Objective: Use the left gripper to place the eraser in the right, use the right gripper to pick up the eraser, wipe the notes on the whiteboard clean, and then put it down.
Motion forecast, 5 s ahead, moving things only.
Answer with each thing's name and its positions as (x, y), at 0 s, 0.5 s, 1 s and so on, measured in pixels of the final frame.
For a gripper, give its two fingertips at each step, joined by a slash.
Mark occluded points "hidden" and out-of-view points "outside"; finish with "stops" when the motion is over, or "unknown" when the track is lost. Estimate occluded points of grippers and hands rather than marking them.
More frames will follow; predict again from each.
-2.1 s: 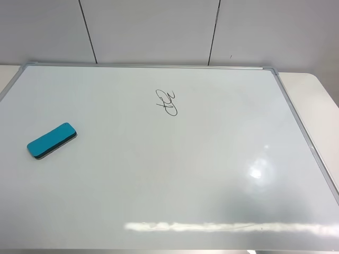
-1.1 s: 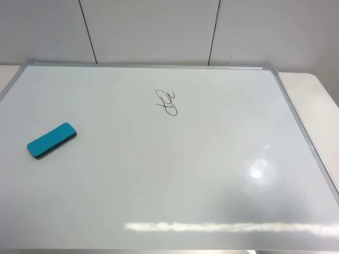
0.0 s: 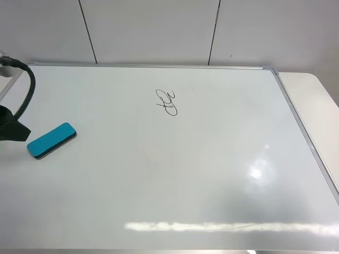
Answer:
blue whiteboard eraser: (52, 141) (52, 141) (52, 141) (52, 141) (60, 141) (95, 144) (129, 147) (165, 146) (199, 139) (208, 133) (209, 132)
left gripper: (0, 122)/(12, 138) (13, 114)/(29, 133) (23, 122)/(38, 139) (33, 130)/(46, 145) (49, 136)/(62, 151) (84, 139)/(97, 151) (119, 141)/(133, 152) (157, 141)/(170, 151) (191, 134)/(205, 142) (197, 119)/(213, 131) (194, 98)/(218, 116)

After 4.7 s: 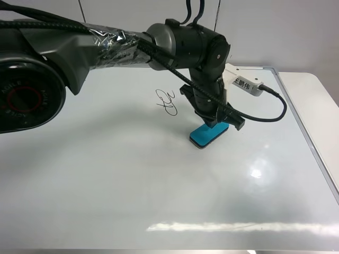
left gripper: (197, 114)/(213, 128) (192, 88)/(219, 108) (166, 32)/(193, 40) outside outside outside outside outside outside outside outside

